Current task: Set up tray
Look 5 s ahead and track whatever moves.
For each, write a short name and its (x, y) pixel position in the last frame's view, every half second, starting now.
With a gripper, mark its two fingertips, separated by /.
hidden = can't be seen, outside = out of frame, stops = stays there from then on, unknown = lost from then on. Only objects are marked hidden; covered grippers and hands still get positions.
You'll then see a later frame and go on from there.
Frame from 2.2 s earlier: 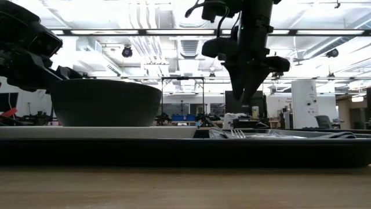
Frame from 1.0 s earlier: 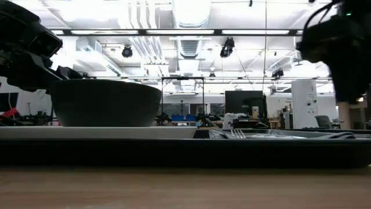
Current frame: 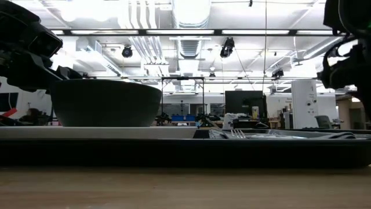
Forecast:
spoon with teal handle: hidden hidden hidden hidden hidden (328, 112) (291, 108) (255, 116) (248, 127) (247, 129) (246, 131)
robot's right gripper: outside outside outside outside outside (320, 114)/(324, 115) (276, 111)/(281, 113) (238, 120)/(243, 122) (236, 131)/(241, 132) (236, 133)/(242, 135) (232, 132)/(246, 136)

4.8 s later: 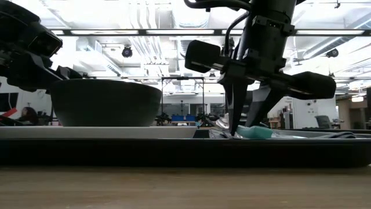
robot's right gripper: (235, 133)/(243, 135) (230, 130)/(248, 135) (249, 110)/(265, 113) (302, 97)/(319, 99) (345, 116)/(357, 117) (369, 133)/outside outside outside outside (320, 111)/(321, 111) (293, 103)/(294, 103)

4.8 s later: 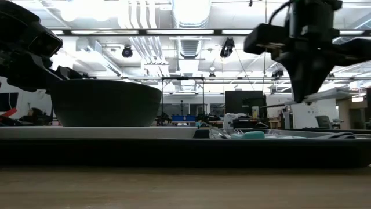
knife with grey handle: (310, 99) (300, 109) (307, 125) (305, 134) hidden hidden hidden hidden hidden hidden hidden
robot's right gripper: (302, 103)/(304, 103) (287, 113)/(288, 113) (293, 129)/(294, 129) (288, 136)/(289, 136) (286, 155)/(289, 155) (279, 148)/(293, 149) (280, 142)/(291, 143) (268, 117)/(281, 118) (231, 99)/(240, 103) (204, 83)/(207, 84) (191, 85)/(192, 85)

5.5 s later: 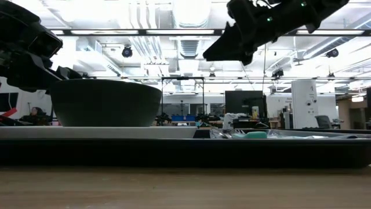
robot's right gripper: (203, 58)/(204, 60) (211, 37)/(212, 40) (217, 49)/(219, 51) (234, 43)/(235, 45) (264, 29)/(264, 32) (277, 30)/(275, 32) (287, 30)/(285, 33) (285, 65)/(284, 64) stops

